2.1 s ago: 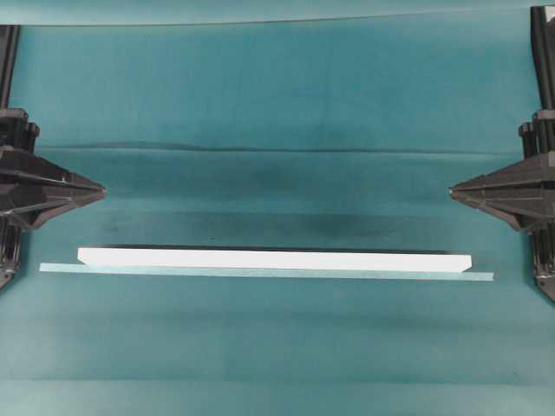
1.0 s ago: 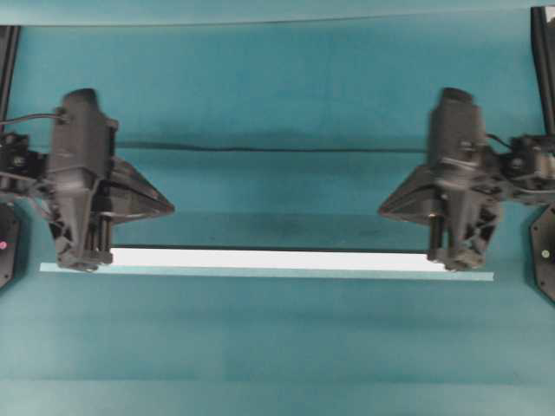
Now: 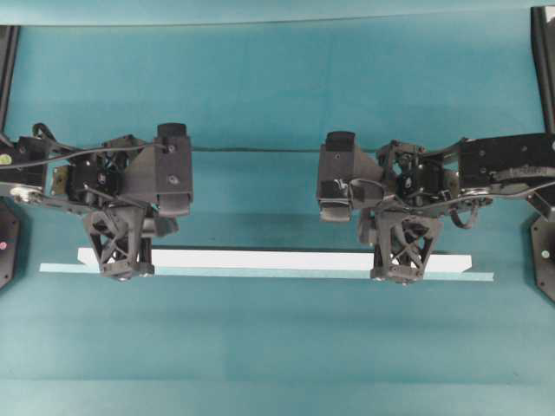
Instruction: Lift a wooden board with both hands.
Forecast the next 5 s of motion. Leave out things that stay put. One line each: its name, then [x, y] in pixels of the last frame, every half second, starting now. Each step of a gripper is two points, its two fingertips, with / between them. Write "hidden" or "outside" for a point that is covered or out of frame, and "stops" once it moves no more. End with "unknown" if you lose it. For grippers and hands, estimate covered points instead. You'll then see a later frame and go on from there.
long white wooden board: [274, 260] [274, 260] [274, 260] [274, 260] [274, 260] [274, 260] [274, 259] [275, 258] [275, 252] [276, 239] [275, 225]
left gripper: [177, 225]/[177, 231] [179, 228]/[180, 263] [177, 232]/[178, 273] [175, 237]/[175, 277] [175, 240]/[175, 278] [178, 239]/[180, 276] [180, 243]/[182, 272] [180, 247]/[181, 265] [179, 241]/[179, 259] [173, 227]/[173, 246] [163, 214]/[163, 233]
right gripper: [360, 232]/[360, 240] [360, 229]/[358, 266] [359, 233]/[358, 275] [359, 239]/[357, 279] [357, 242]/[355, 282] [356, 243]/[353, 283] [356, 247]/[354, 277] [355, 252]/[354, 269] [355, 246]/[354, 264] [359, 231]/[358, 250] [364, 217]/[364, 238]

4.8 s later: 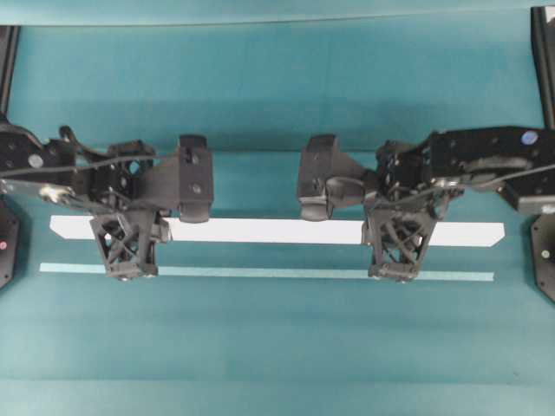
long white wooden board: [277, 231] [273, 218] [280, 204] [277, 190] [276, 181] [279, 176] [281, 186] [280, 207] [278, 223] [277, 235] [275, 243]
left gripper: [168, 219]/[168, 238] [157, 206]/[157, 227] [152, 190]/[152, 213] [136, 174]/[136, 201] [127, 164]/[127, 193] [128, 159]/[128, 191] [146, 171]/[146, 201] [164, 194]/[165, 218] [173, 213]/[174, 233] [180, 226]/[180, 244] [182, 233]/[183, 252]
right gripper: [363, 222]/[362, 243] [366, 210]/[365, 232] [378, 193]/[377, 219] [384, 178]/[383, 205] [391, 167]/[390, 197] [401, 161]/[401, 192] [392, 171]/[392, 201] [378, 196]/[377, 220] [365, 214]/[365, 235] [358, 226]/[357, 246] [353, 235]/[353, 253]

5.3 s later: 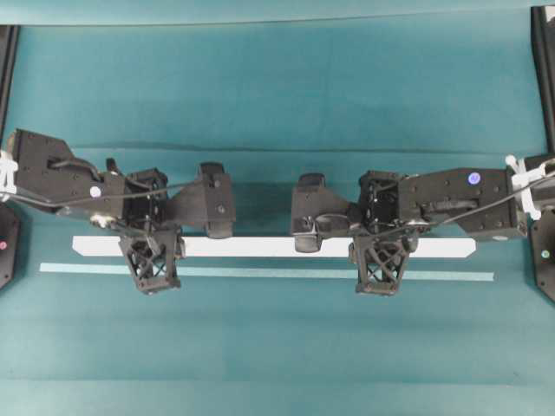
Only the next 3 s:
left gripper: [182, 237]/[183, 256] [184, 244]/[185, 262] [184, 246]/[185, 264] [184, 246]/[185, 264] [183, 246]/[184, 264] [184, 245]/[185, 265] [184, 235]/[188, 270]
right gripper: [351, 239]/[350, 257] [349, 245]/[349, 263] [349, 249]/[348, 268] [350, 250]/[349, 269] [350, 250]/[349, 270] [352, 244]/[350, 276] [351, 237]/[349, 275]

